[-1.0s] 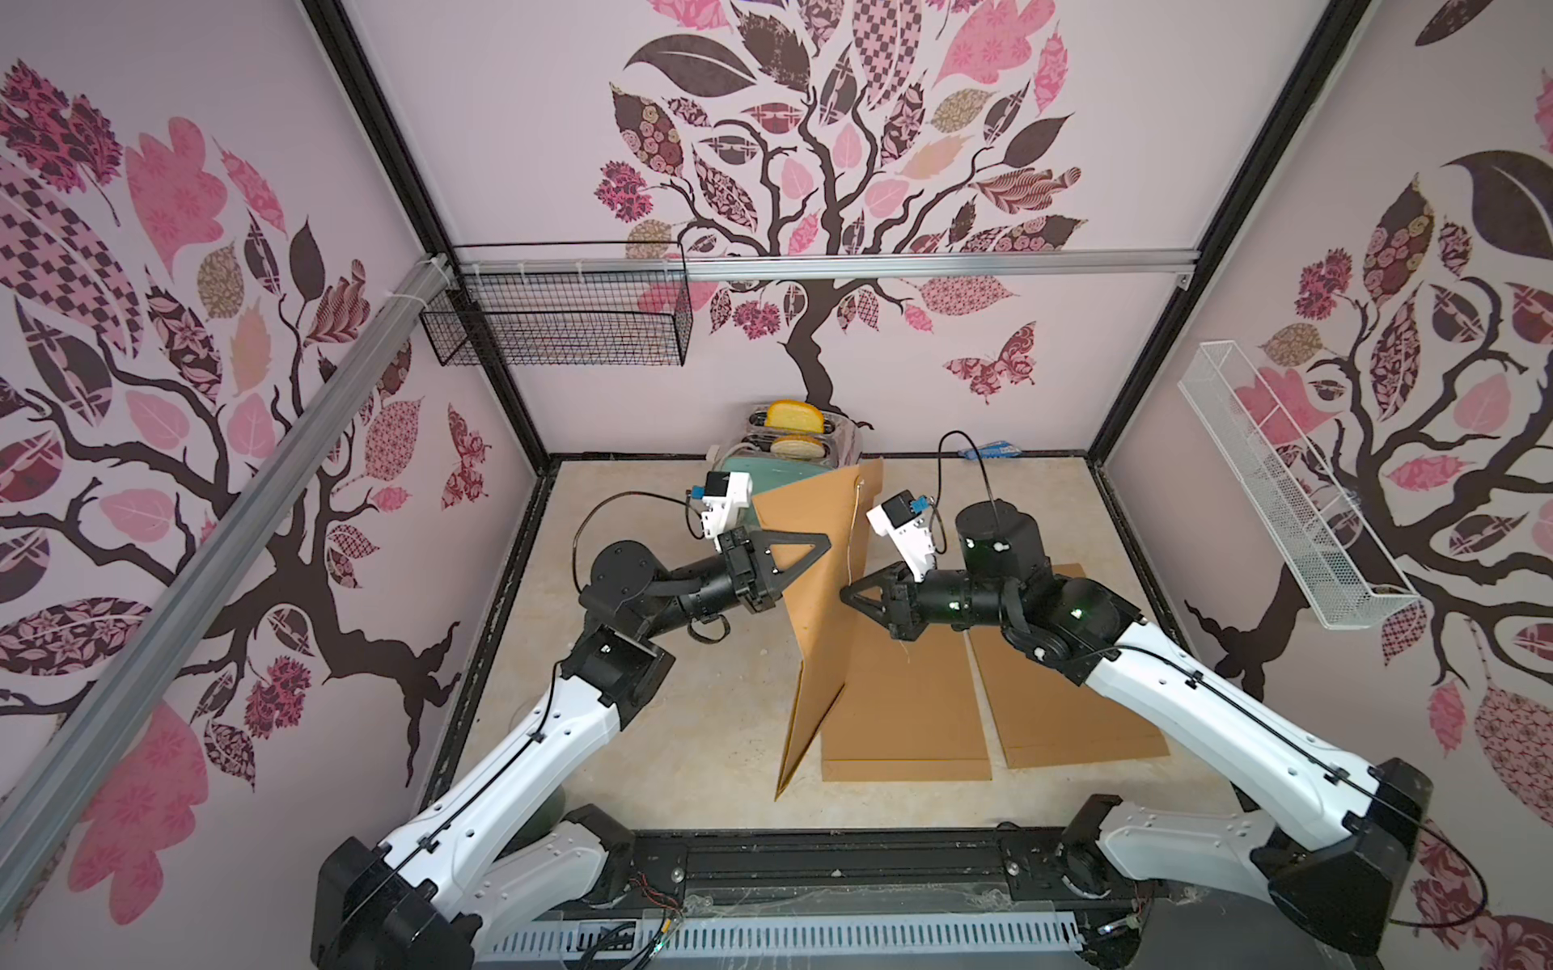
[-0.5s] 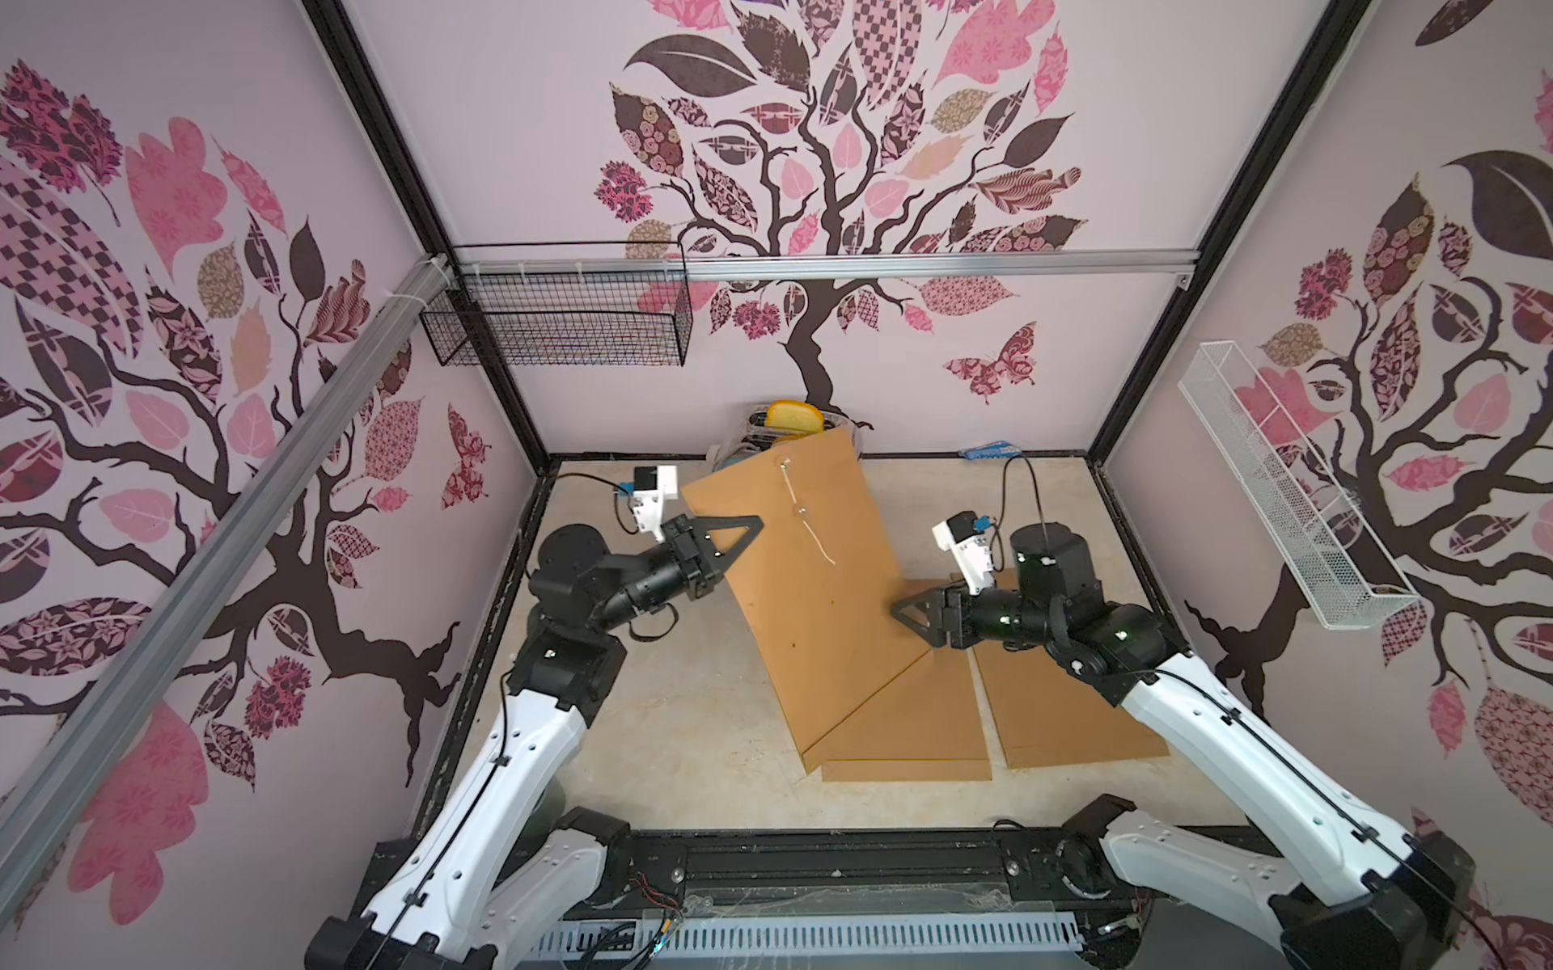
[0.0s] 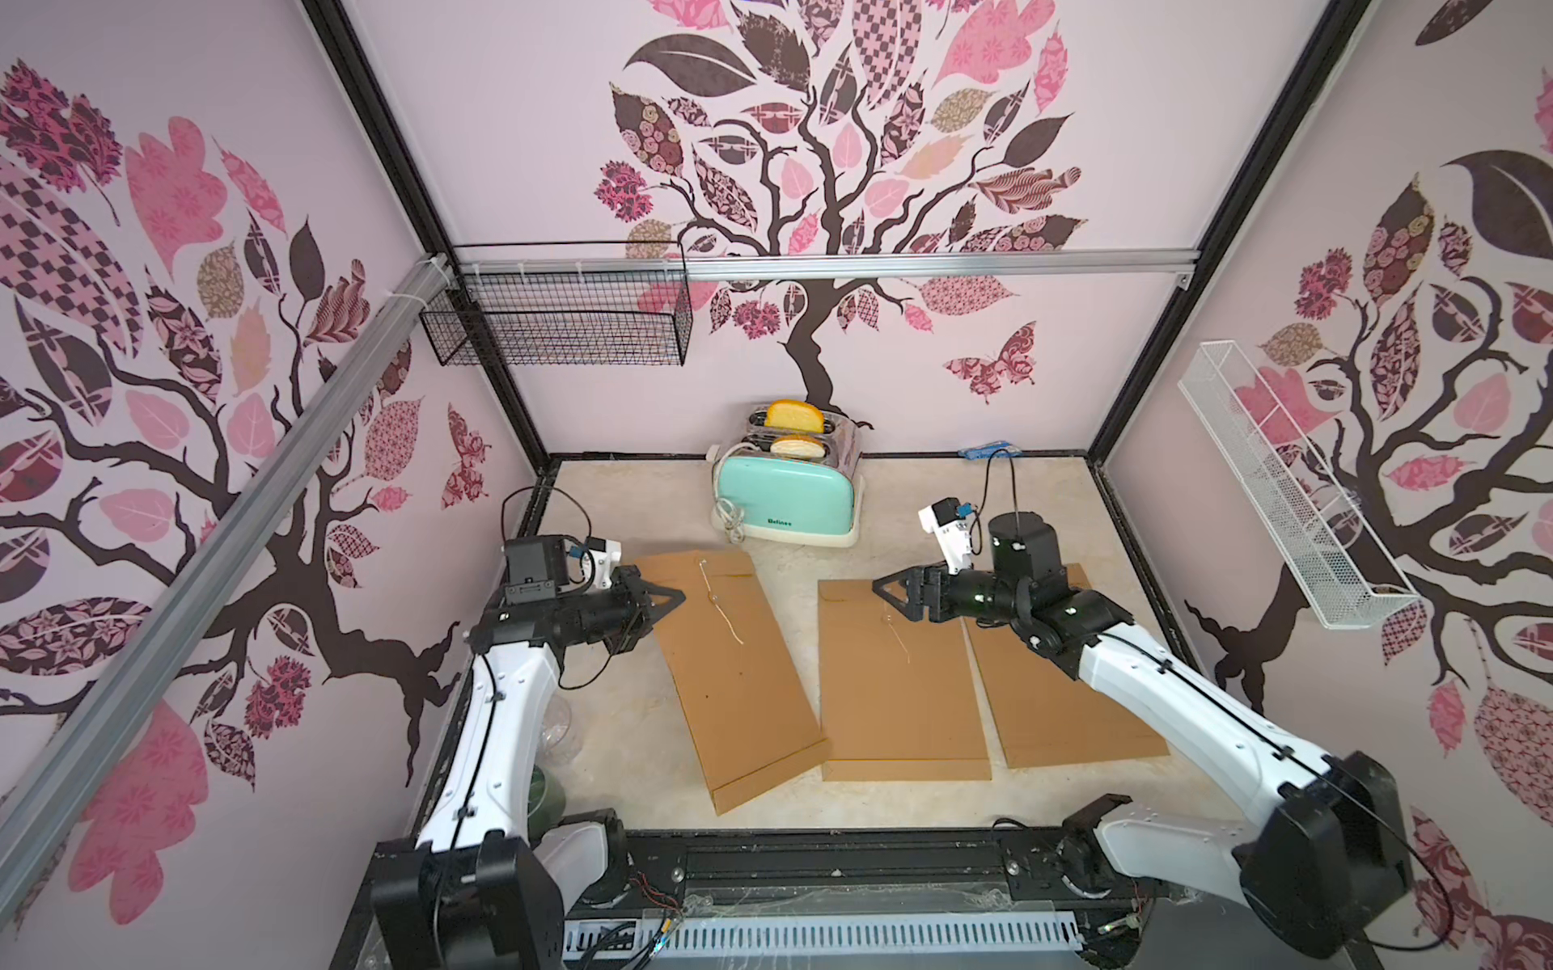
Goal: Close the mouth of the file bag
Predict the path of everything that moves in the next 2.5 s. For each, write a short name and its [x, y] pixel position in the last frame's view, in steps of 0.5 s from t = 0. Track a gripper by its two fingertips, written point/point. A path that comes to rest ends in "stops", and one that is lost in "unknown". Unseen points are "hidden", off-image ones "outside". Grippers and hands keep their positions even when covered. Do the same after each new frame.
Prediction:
robot's left gripper: [683, 597]/[683, 597] [661, 602]/[661, 602] [650, 597]/[668, 590] [595, 569]/[647, 553] [612, 599]/[669, 592] [596, 594]/[649, 586]
robot's right gripper: [873, 587]/[898, 581] [788, 620]/[813, 609] [766, 657]/[791, 645] [778, 616]/[811, 600] [980, 563]/[1038, 563] [986, 574]/[1044, 576]

